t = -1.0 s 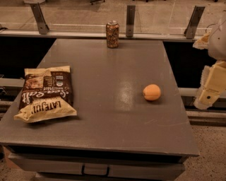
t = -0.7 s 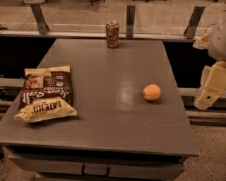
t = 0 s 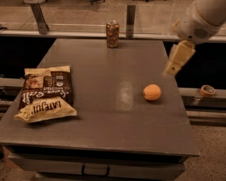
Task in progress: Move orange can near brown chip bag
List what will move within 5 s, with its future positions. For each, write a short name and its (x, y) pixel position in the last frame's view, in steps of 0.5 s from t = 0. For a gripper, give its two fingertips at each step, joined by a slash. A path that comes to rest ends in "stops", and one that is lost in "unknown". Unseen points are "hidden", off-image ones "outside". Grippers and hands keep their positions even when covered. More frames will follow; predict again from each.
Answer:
orange soda can: (113, 34) (113, 34) (113, 34) (113, 34) (113, 34) (113, 34) (113, 34) (113, 34) (113, 34) (110, 31) (102, 28)
robot gripper with yellow fingers: (166, 75)/(171, 28) (149, 64)/(155, 22) (131, 53)/(139, 17) (123, 51)/(136, 20) (117, 47)/(129, 25) (110, 43)/(118, 27) (106, 42)/(112, 27) (104, 40)/(110, 27) (107, 36)/(110, 30) (104, 34)/(107, 28) (96, 31)/(100, 25)

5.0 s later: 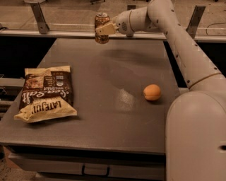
orange soda can: (102, 28) (100, 29) (96, 33) (91, 39) (85, 47) (81, 56) (78, 64) stops
robot gripper with yellow fingers: (96, 31)/(100, 25) (94, 32)/(98, 26) (91, 36)/(94, 30) (86, 43)/(89, 35) (81, 51)/(83, 43) (78, 61)/(80, 52) (75, 69)/(76, 59) (76, 74)/(75, 57) (85, 81)/(78, 48) (98, 65)/(98, 28) (113, 35)/(116, 9)

